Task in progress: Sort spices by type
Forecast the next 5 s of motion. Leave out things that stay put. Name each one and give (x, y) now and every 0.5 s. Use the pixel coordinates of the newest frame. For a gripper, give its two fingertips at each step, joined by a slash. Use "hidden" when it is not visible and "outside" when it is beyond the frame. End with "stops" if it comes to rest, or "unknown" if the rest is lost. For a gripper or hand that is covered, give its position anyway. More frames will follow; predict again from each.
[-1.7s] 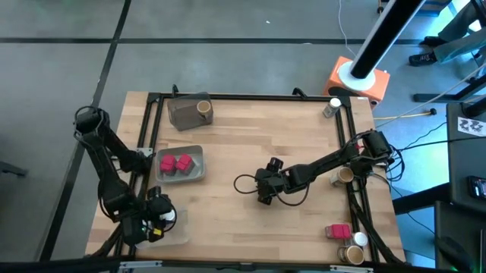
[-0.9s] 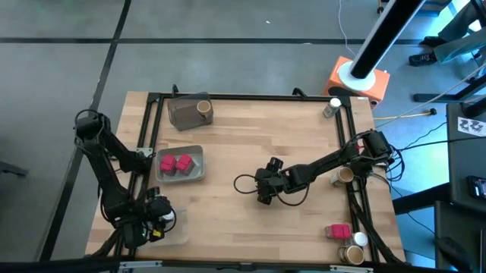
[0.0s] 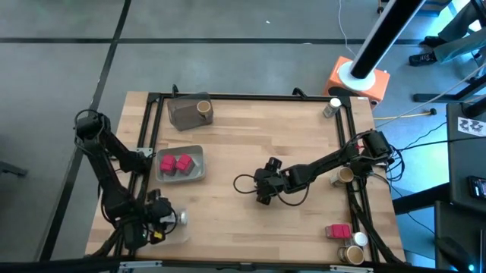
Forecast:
white-capped spice jar: (175, 218) (176, 216) (177, 215) (178, 214) (176, 216) (172, 216) (184, 211) (199, 204) (217, 196) (231, 190) (235, 188)
robot's left gripper: (174, 212)/(175, 222) (182, 212)/(183, 225) (182, 213)/(182, 225) (182, 213)/(183, 223) (179, 214)/(179, 223) (177, 212)/(177, 222) (184, 200)/(185, 210) (198, 181)/(202, 191) (223, 191)/(224, 201) (236, 185)/(236, 195) (240, 183)/(241, 193)
robot's right gripper: (255, 185)/(260, 172) (255, 186)/(259, 172) (255, 186)/(259, 172) (255, 186)/(259, 172) (255, 186)/(259, 172) (250, 186)/(255, 172) (237, 190)/(240, 175) (239, 191)/(241, 175) (247, 196)/(249, 180) (255, 193)/(258, 179) (255, 192)/(259, 177)

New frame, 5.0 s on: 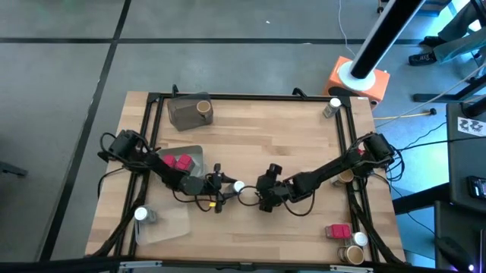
white-capped spice jar: (235, 188) (236, 191) (237, 194) (239, 195) (241, 195) (240, 192) (240, 192) (240, 192) (238, 192) (216, 193) (196, 196)
robot's left gripper: (240, 183)/(241, 193) (240, 187)/(240, 197) (240, 188)/(240, 198) (244, 191)/(243, 202) (243, 191)/(243, 203) (233, 188)/(232, 202) (242, 183)/(242, 198) (246, 185)/(246, 199) (246, 186)/(245, 197) (222, 186)/(222, 197) (191, 195)/(191, 206)
robot's right gripper: (255, 192)/(259, 177) (247, 199)/(249, 184) (241, 203)/(242, 188) (234, 205)/(235, 189) (235, 203)/(235, 193) (235, 200)/(235, 190) (235, 199)/(235, 189) (235, 199)/(235, 189) (234, 201)/(235, 187) stops

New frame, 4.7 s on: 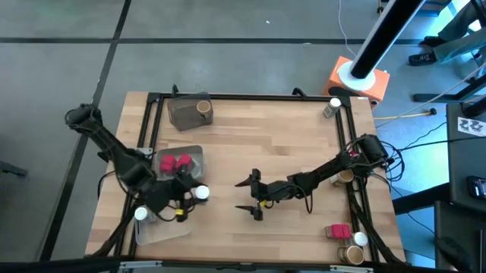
white-capped spice jar: (202, 193) (192, 198) (182, 203) (179, 206) stops
robot's left gripper: (207, 187)/(208, 198) (183, 198)/(183, 209) (181, 199)/(182, 210) (183, 200)/(185, 211) (181, 199)/(181, 212) (193, 172)/(197, 185) (209, 160)/(211, 173) (215, 145)/(216, 157) (214, 135)/(216, 147) stops
robot's right gripper: (235, 206)/(235, 186) (234, 203)/(236, 184) (232, 197)/(235, 178) (232, 196)/(235, 178) (233, 196)/(235, 178) (235, 197)/(237, 178) (255, 149)/(262, 132) (289, 108)/(302, 95) (316, 88)/(332, 77) (324, 95)/(339, 85) (325, 108)/(339, 98)

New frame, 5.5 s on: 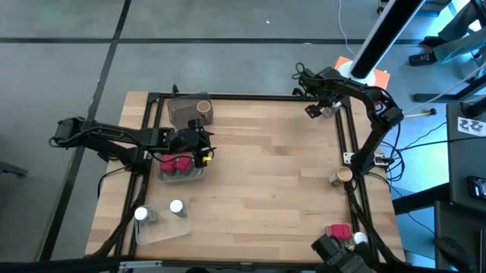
white-capped spice jar: (331, 108) (329, 108) (319, 111) (317, 112) (317, 112) (316, 111) (310, 114) (282, 128) (254, 142) (240, 168) (230, 185)
robot's left gripper: (214, 135)/(216, 147) (214, 135)/(216, 147) (214, 135)/(216, 147) (214, 135)/(216, 147) (214, 135)/(216, 147) (214, 135)/(216, 147) (214, 135)/(216, 147) (214, 138)/(216, 150) (214, 151)/(216, 163) (211, 167)/(212, 179) (209, 176)/(209, 188)
robot's right gripper: (322, 113)/(336, 103) (317, 114)/(331, 104) (317, 109)/(331, 99) (313, 112)/(322, 99) (315, 118)/(319, 103) (319, 118)/(320, 105) (317, 115)/(317, 107) (288, 123)/(289, 115) (257, 150)/(257, 141) (235, 179)/(235, 169) (229, 191)/(229, 181)

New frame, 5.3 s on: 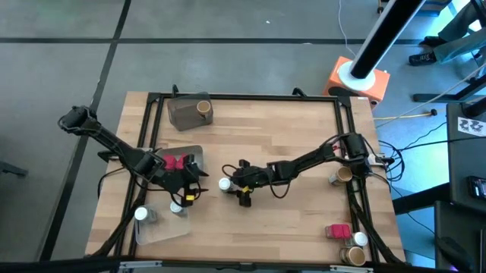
white-capped spice jar: (229, 185) (232, 187) (231, 187) (230, 186) (221, 188) (193, 196) (169, 207) (161, 211) (163, 210) (160, 210) (158, 211)
robot's left gripper: (209, 177)/(208, 189) (211, 173)/(212, 185) (228, 174)/(228, 190) (235, 179)/(235, 192) (229, 182)/(229, 192) (201, 187)/(200, 198) (168, 209)/(166, 220) (168, 206)/(167, 216) (169, 204)/(169, 216) (165, 204)/(166, 218) (176, 190)/(176, 205)
robot's right gripper: (228, 192)/(228, 181) (232, 196)/(232, 182) (243, 191)/(244, 177) (243, 189)/(244, 175) stops

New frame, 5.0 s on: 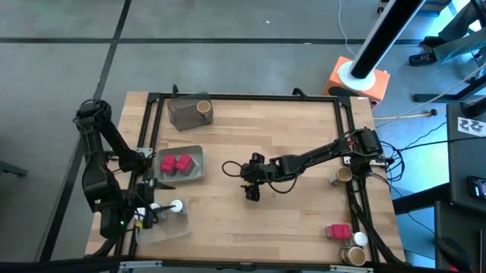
robot's left gripper: (176, 190)/(176, 205) (184, 184)/(186, 199) (192, 179)/(195, 194) (199, 169)/(203, 182) (201, 164)/(206, 177) stops
robot's right gripper: (241, 185)/(244, 171) (262, 177)/(266, 162) (297, 170)/(303, 156) (325, 172)/(332, 158) (340, 177)/(347, 163) (339, 178)/(344, 164) (338, 180)/(345, 162) (333, 179)/(339, 162) (340, 181)/(345, 164) (343, 183)/(345, 166) (344, 184)/(343, 166)

